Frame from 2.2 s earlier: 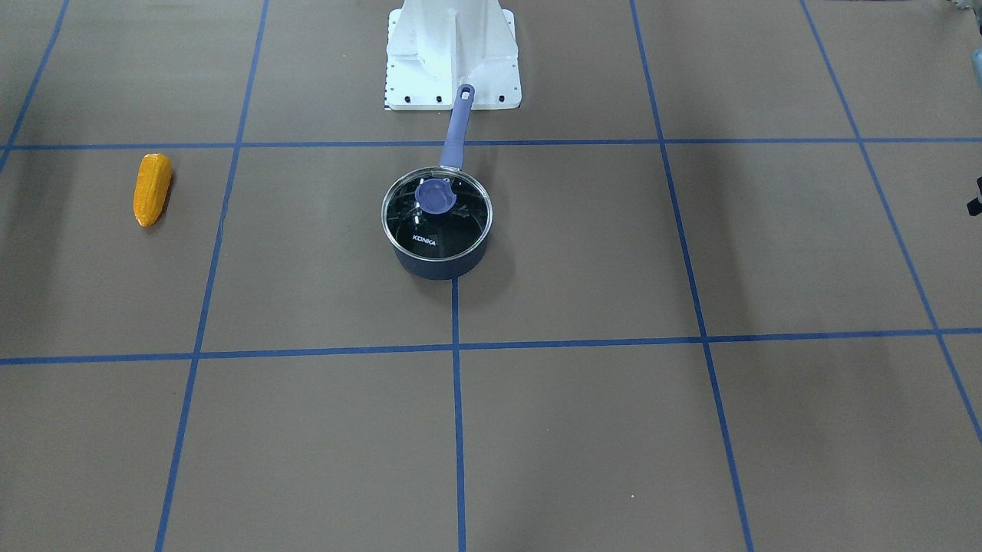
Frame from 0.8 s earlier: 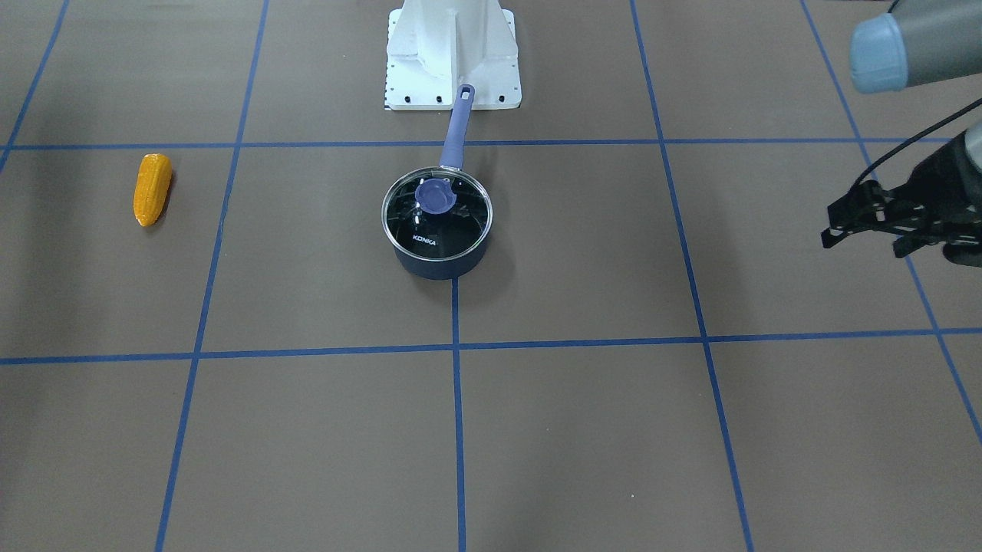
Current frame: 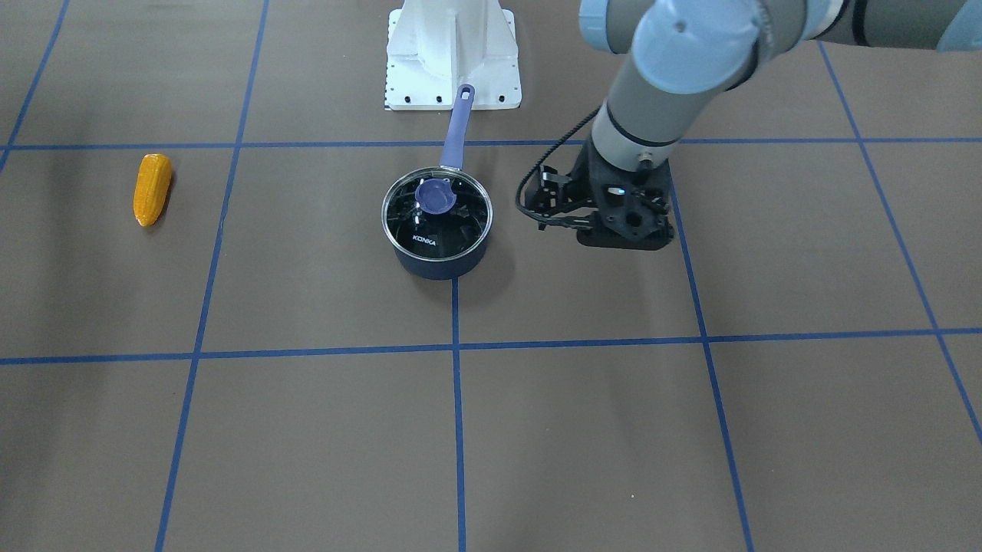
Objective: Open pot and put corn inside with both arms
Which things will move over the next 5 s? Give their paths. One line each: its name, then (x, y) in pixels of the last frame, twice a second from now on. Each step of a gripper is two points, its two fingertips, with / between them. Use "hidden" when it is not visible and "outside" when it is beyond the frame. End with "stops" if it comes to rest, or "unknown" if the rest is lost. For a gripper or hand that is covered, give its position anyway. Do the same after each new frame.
glass lid with blue knob: (437, 213) (437, 213) (437, 213) (437, 213) (437, 213) (437, 213) (434, 212) (457, 218) (494, 228) (534, 242) (573, 256)
robot's left gripper: (609, 229)/(542, 224) (500, 208)/(436, 204) (457, 199)/(396, 195) (466, 202)/(407, 199) (464, 202)/(408, 196) (458, 201)/(412, 196) (452, 197)/(413, 192) (466, 194)/(424, 189) (525, 212)/(480, 207) (575, 230)/(530, 223) (601, 237)/(555, 230)
robot's right gripper: outside (83, 179)/(21, 183) (146, 178)/(87, 183) (161, 175)/(103, 181) (167, 174)/(110, 180) (169, 176)/(112, 182) (175, 176)/(118, 183) (179, 175)/(124, 184) (176, 173)/(121, 182) (175, 170)/(122, 180) (182, 173)/(135, 181)

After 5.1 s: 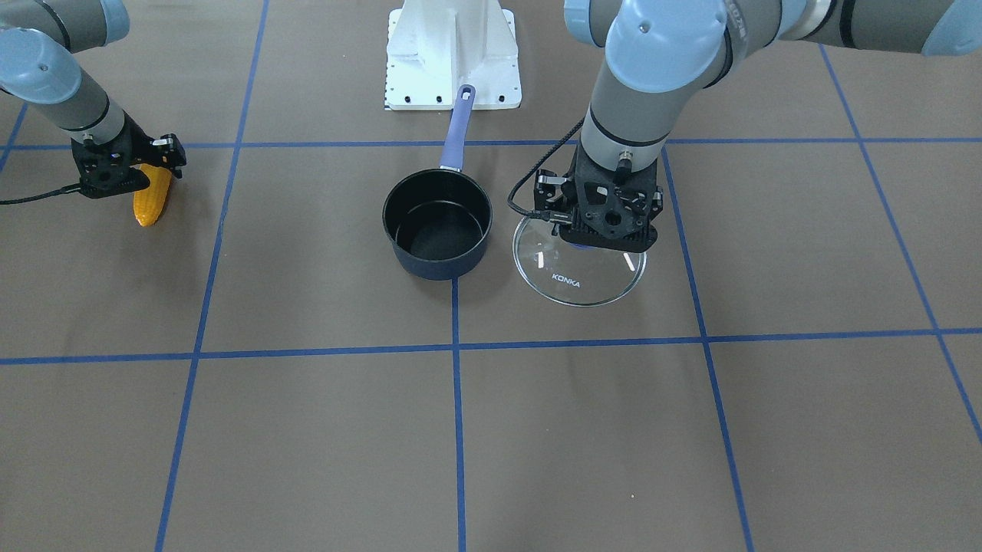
glass lid with blue knob: (578, 258) (602, 262) (633, 266) (679, 270) (725, 273) (753, 274) (770, 274) stops
yellow corn cob: (152, 189) (164, 187) (200, 187) (277, 192) (354, 196) (404, 206) (437, 219) (436, 224) stops
robot's left gripper: (603, 238)/(557, 230) (622, 245)/(576, 237) (655, 250)/(610, 240) (699, 259)/(656, 248) (752, 267)/(711, 254) (783, 272)/(745, 258) (796, 270)/(760, 256) (804, 263)/(769, 250) (812, 261)/(767, 244) (876, 270)/(819, 253) outside/(937, 244)
robot's right gripper: (181, 173)/(137, 181) (175, 176)/(153, 180) (196, 182)/(174, 188) (267, 190)/(243, 195) (356, 175)/(332, 183) (432, 193)/(410, 202) (445, 187)/(421, 196) (449, 171)/(400, 192) (429, 188)/(374, 209) (335, 250)/(269, 264) (171, 281)/(94, 284)

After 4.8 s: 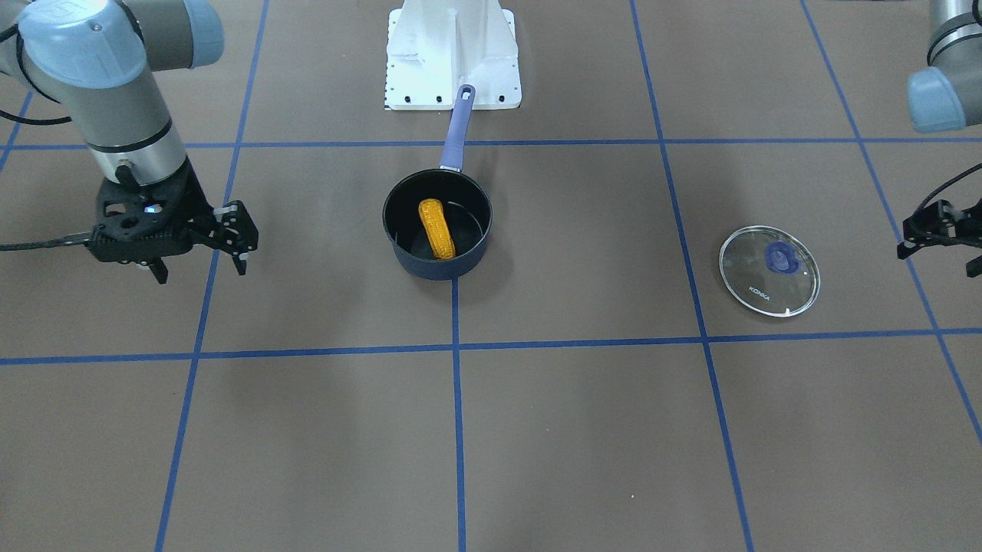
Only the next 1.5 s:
robot's left gripper: (963, 272)/(899, 254) outside/(953, 230) outside/(958, 227) outside/(961, 227)
robot's right gripper: (241, 272)/(169, 279) (54, 275)/outside outside outside

